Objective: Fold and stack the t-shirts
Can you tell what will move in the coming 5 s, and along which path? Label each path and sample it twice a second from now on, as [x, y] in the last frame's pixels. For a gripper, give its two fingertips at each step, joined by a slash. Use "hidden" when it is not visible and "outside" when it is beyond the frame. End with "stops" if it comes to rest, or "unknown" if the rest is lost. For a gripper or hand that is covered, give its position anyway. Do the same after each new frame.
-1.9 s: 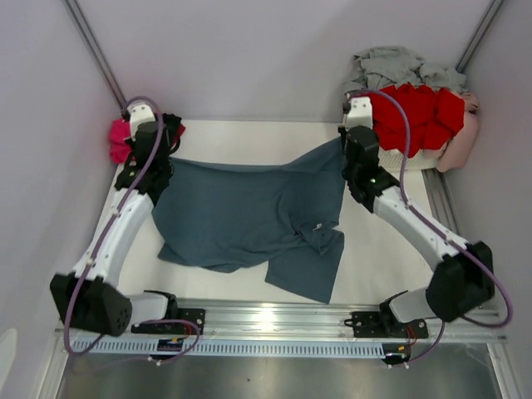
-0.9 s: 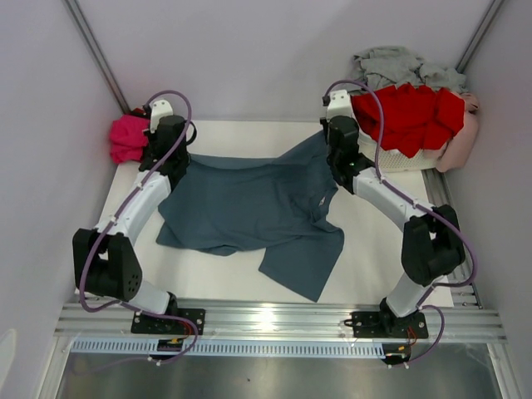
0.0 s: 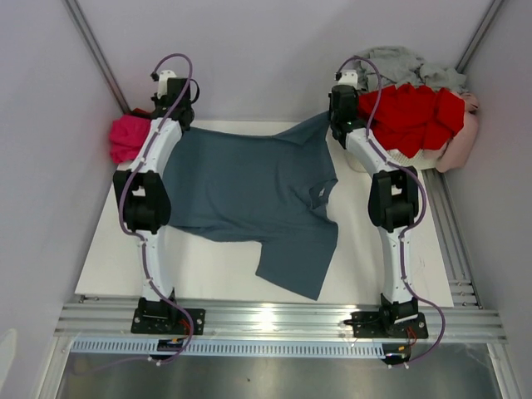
blue-grey t-shirt: [254, 196] [254, 199] [254, 201] [254, 203] [254, 205] [254, 207] [257, 212] [257, 212] [259, 214] stops
robot's left gripper: [160, 120]/[160, 120] [156, 131]/[156, 131] [152, 145]/[152, 145] [150, 145]/[150, 145] [153, 149]/[153, 149] [150, 149]/[150, 149] [150, 158]/[150, 158] [150, 158]/[150, 158] [149, 176]/[149, 176] [146, 192]/[146, 192] [145, 196]/[145, 196]
robot's right gripper: [342, 110]/[342, 110] [318, 120]/[318, 120] [310, 129]/[310, 129] [312, 120]/[312, 120] [311, 132]/[311, 132] [313, 130]/[313, 130] [312, 155]/[312, 155] [312, 173]/[312, 173] [330, 187]/[330, 187] [344, 194]/[344, 194] [344, 196]/[344, 196]

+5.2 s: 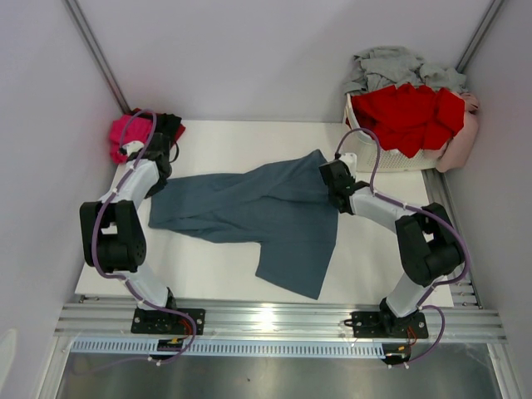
robot's left gripper: [143, 197]/[147, 194] [137, 202]/[156, 189] [151, 192]/[168, 179] [144, 201]/[153, 191] [151, 194]/[160, 183] [148, 189]/[157, 181] [147, 187]/[158, 181] [148, 187]/[153, 185] [152, 186]/[152, 186] [153, 197]/[161, 187] [147, 192]/[154, 181]
robot's right gripper: [342, 197]/[342, 197] [327, 188]/[348, 189] [308, 177]/[326, 178] [306, 172]/[324, 174] [304, 166]/[323, 168] [304, 157]/[323, 158] [305, 145]/[324, 146] [306, 143]/[323, 144] [306, 145]/[322, 145] [307, 144]/[326, 144] [310, 149]/[329, 149]

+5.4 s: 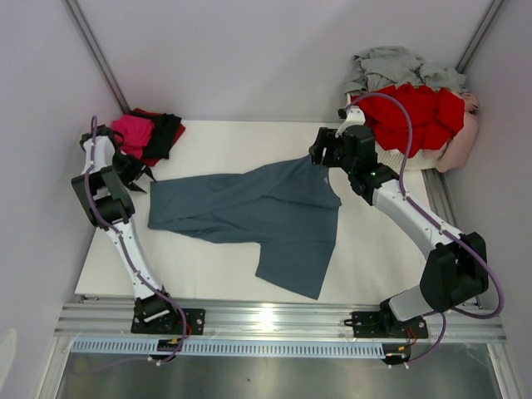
blue-grey t-shirt: [261, 217] [261, 217] [261, 217] [261, 217] [261, 217] [261, 217] [261, 217] [261, 217] [265, 218] [274, 218] [277, 218]
robot's left gripper: [147, 192]/[156, 182] [161, 185]/[161, 185] [159, 173]/[159, 173] [147, 161]/[147, 161] [163, 176]/[167, 171] [175, 206]/[179, 200] [164, 224]/[176, 210] [161, 237]/[178, 216] [162, 245]/[179, 223] [164, 252]/[182, 231] [175, 250]/[187, 238]
robot's right gripper: [311, 149]/[330, 149] [312, 148]/[331, 149] [315, 148]/[332, 148] [309, 157]/[328, 156] [308, 205]/[328, 205] [316, 241]/[336, 241] [318, 253]/[338, 254] [315, 254]/[325, 255] [317, 256]/[317, 256] [343, 243]/[343, 243] [352, 242]/[352, 242]

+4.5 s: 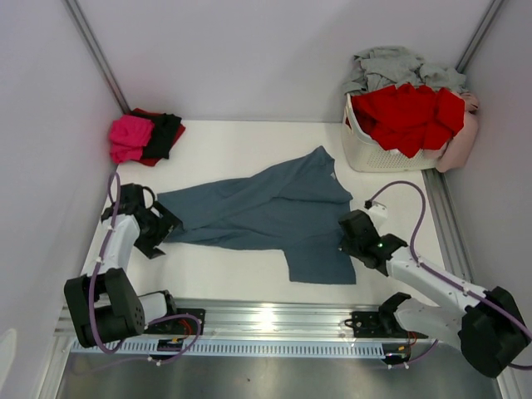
robot's left gripper: [165, 252]/[182, 231] [175, 250]/[187, 238] [176, 253]/[188, 242] [184, 246]/[186, 245] [183, 228]/[183, 228] [184, 226]/[186, 225] [174, 223]/[187, 213] [169, 242]/[180, 235] [171, 250]/[180, 244] [175, 247]/[180, 243] [180, 244]/[180, 244]
robot's right gripper: [346, 242]/[346, 242] [352, 242]/[352, 242] [351, 239]/[351, 239] [351, 237]/[351, 237] [351, 236]/[351, 236] [351, 236]/[351, 236] [349, 234]/[349, 234] stops

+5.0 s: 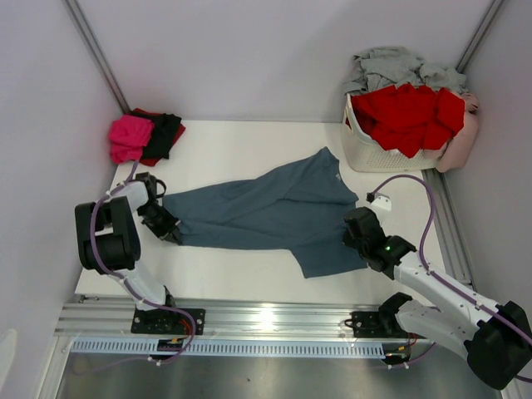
blue-grey t-shirt: [280, 217] [278, 219] [275, 221] [273, 223] stops
robot's left gripper: [180, 243]/[180, 243] [179, 246]/[179, 246] [185, 277]/[185, 277] [186, 277]/[186, 277] [186, 276]/[186, 276] [185, 274]/[185, 274] [185, 273]/[185, 273] [184, 274]/[184, 274] [182, 278]/[182, 278] [182, 277]/[182, 277] [175, 280]/[191, 268]
robot's right gripper: [349, 232]/[349, 232] [346, 234]/[346, 234] [344, 233]/[344, 233] [336, 228]/[360, 235] [351, 256]/[370, 265] [353, 269]/[367, 276] [359, 271]/[359, 271] [362, 260]/[362, 260] [379, 266]/[379, 266] [374, 250]/[387, 264] [362, 257]/[375, 273]

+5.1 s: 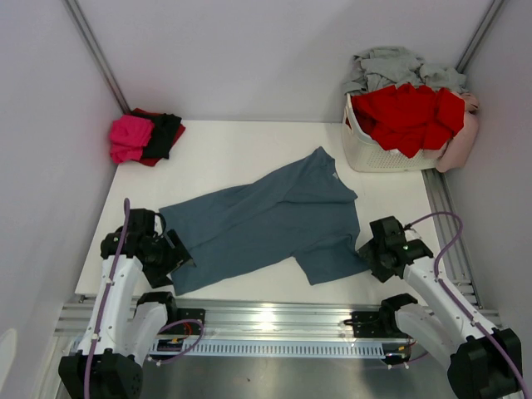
blue-grey t-shirt: [270, 226] [270, 226] [270, 226] [270, 226] [270, 226] [270, 224] [265, 222] [256, 218] [251, 217] stops
robot's left gripper: [173, 282]/[194, 265] [172, 282]/[194, 265] [175, 282]/[199, 263] [180, 255]/[201, 234] [188, 238]/[204, 219] [183, 228]/[193, 217] [183, 212]/[183, 212] [171, 179]/[171, 179] [157, 199]/[167, 191] [154, 203]/[166, 191] [157, 256]/[171, 240]
robot's right gripper: [360, 257]/[373, 272] [361, 264]/[371, 277] [365, 264]/[375, 278] [360, 222]/[371, 234] [329, 206]/[342, 215] [327, 200]/[340, 208] [330, 194]/[344, 203] [332, 193]/[346, 202] [326, 194]/[346, 206] [324, 206]/[345, 218] [328, 234]/[349, 245]

